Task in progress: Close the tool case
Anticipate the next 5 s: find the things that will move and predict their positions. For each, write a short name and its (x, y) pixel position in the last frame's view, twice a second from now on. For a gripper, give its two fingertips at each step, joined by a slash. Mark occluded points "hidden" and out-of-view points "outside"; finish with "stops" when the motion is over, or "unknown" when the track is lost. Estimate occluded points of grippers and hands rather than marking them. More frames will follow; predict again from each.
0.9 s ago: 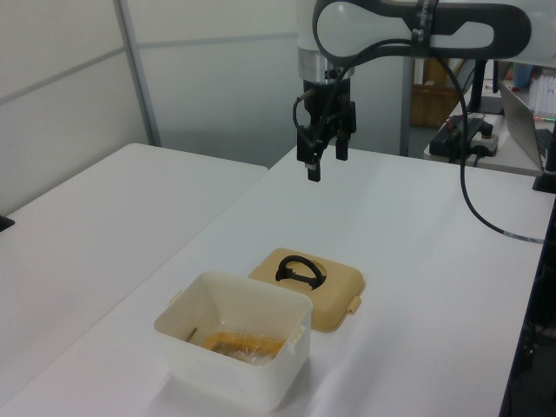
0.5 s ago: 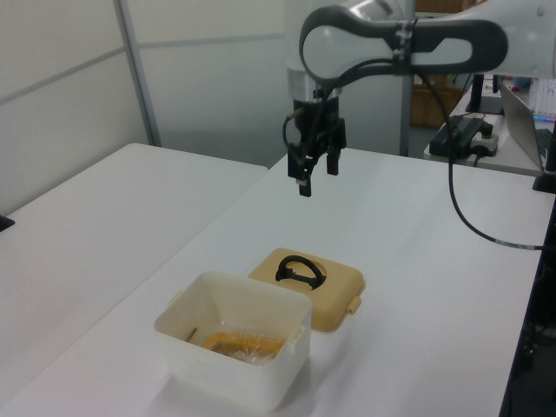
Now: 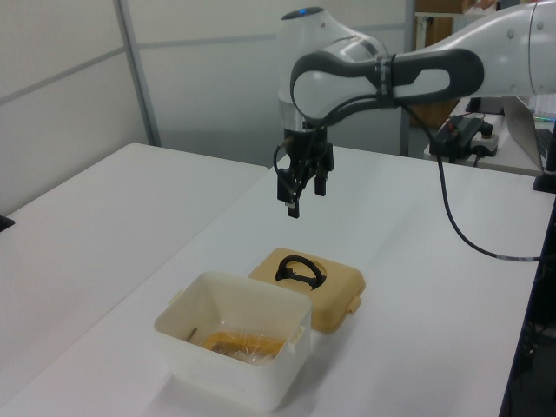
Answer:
tan case lid with black handle: (303, 287) (303, 287) (303, 287) (303, 287) (305, 277) (325, 227) (303, 235) (266, 263) (257, 291) (241, 308) (232, 308)
gripper: (319, 196)/(294, 216) (319, 226)/(297, 249) (311, 251)/(293, 272) (307, 262)/(301, 270) (304, 261)/(302, 264) (332, 197)/(330, 200) (309, 203)/(306, 206) (270, 234)/(267, 237) (258, 259)/(255, 262) (243, 275)/(240, 278) (234, 267)/(230, 271)

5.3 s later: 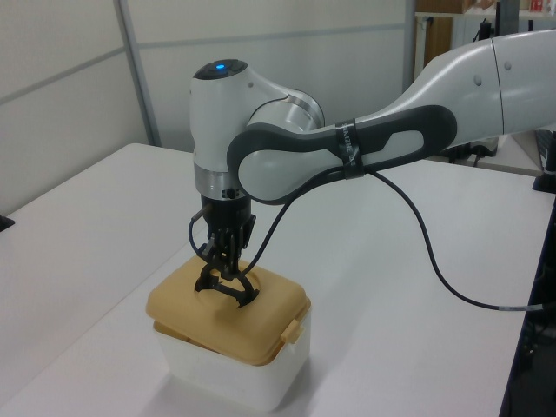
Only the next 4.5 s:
gripper: (230, 274)/(227, 278) (229, 281)/(226, 285) (233, 275)/(227, 281) (241, 260)/(220, 283) (292, 195)/(265, 222) (329, 155)/(303, 178) (334, 155)/(307, 177) (337, 154)/(311, 176) stops

